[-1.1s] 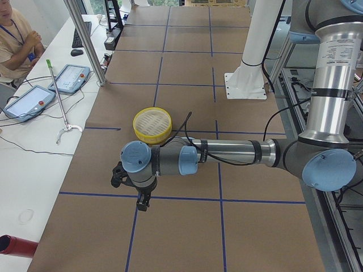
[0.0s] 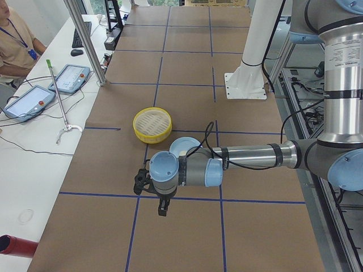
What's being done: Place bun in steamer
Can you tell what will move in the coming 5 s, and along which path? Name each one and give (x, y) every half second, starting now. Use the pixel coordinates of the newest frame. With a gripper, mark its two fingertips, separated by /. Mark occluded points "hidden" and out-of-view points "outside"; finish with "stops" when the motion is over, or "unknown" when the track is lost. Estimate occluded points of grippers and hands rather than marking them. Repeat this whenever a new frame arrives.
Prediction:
white bun: (185, 155) (185, 155) (185, 155) (185, 155) (185, 155) (185, 155) (185, 155) (180, 147) (170, 131) (160, 121) (151, 118)
black robot gripper: (162, 215)/(164, 207) (168, 196)/(169, 189) (174, 177)/(174, 170) (179, 161)/(179, 155) (182, 161)/(182, 155) (185, 160)/(185, 154) (185, 160)/(185, 155) (180, 152)/(180, 147) (170, 136)/(171, 131) (160, 125)/(160, 120) (150, 121)/(151, 116)

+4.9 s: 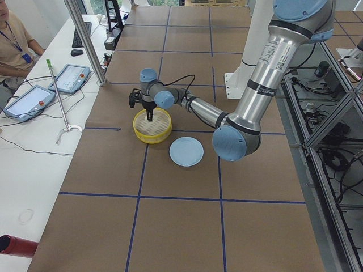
white bun: (150, 117) (153, 119) (155, 121) (155, 123) (155, 123) (155, 124) hidden hidden hidden hidden (155, 124)
black robot gripper: (150, 121)/(151, 116) (153, 123)/(154, 119) (154, 125)/(155, 120) (155, 127)/(155, 122) (155, 128)/(155, 122) (153, 131)/(153, 124) (142, 144)/(143, 137) (131, 156)/(133, 149) (131, 173)/(133, 166) (136, 193)/(138, 184) (142, 212)/(143, 203)

